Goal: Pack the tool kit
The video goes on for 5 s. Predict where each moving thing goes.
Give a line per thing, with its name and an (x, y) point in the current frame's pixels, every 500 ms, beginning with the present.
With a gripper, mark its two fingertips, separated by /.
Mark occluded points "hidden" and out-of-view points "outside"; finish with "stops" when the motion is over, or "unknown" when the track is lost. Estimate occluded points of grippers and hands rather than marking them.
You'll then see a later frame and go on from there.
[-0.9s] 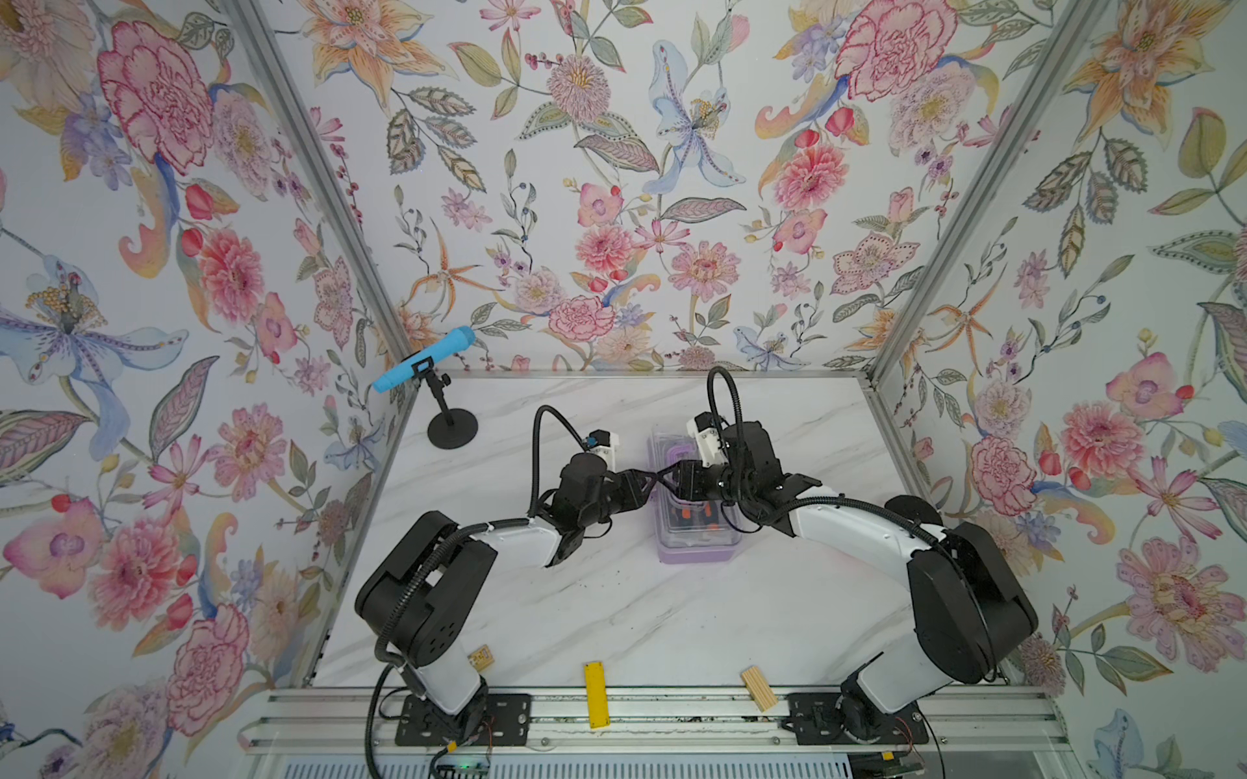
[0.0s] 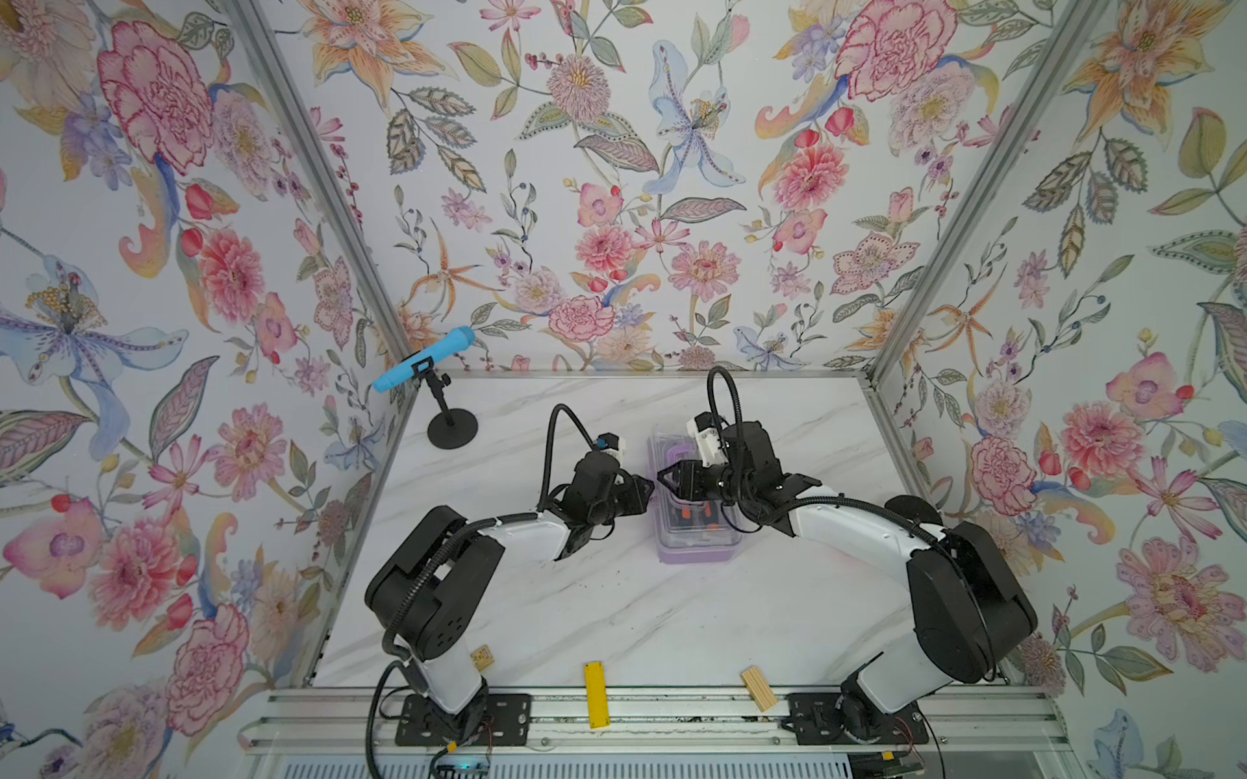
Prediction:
robot's left gripper: (649, 489)/(657, 486) (649, 488)/(658, 486) (638, 479)/(651, 475) (619, 487)/(631, 483) (635, 489)/(648, 487) (636, 493)/(648, 491) (626, 498)/(641, 495) (555, 439)/(600, 430) (452, 475)/(504, 461) (430, 515)/(480, 500) (434, 511)/(484, 498)
robot's right gripper: (659, 477)/(673, 476) (659, 475)/(672, 475) (672, 484)/(686, 484) (734, 459)/(748, 463) (743, 483)/(758, 488) (723, 488)/(736, 491) (719, 491)/(733, 493) (737, 439)/(784, 442) (752, 448)/(803, 445) (780, 460)/(831, 458) (800, 483)/(849, 485)

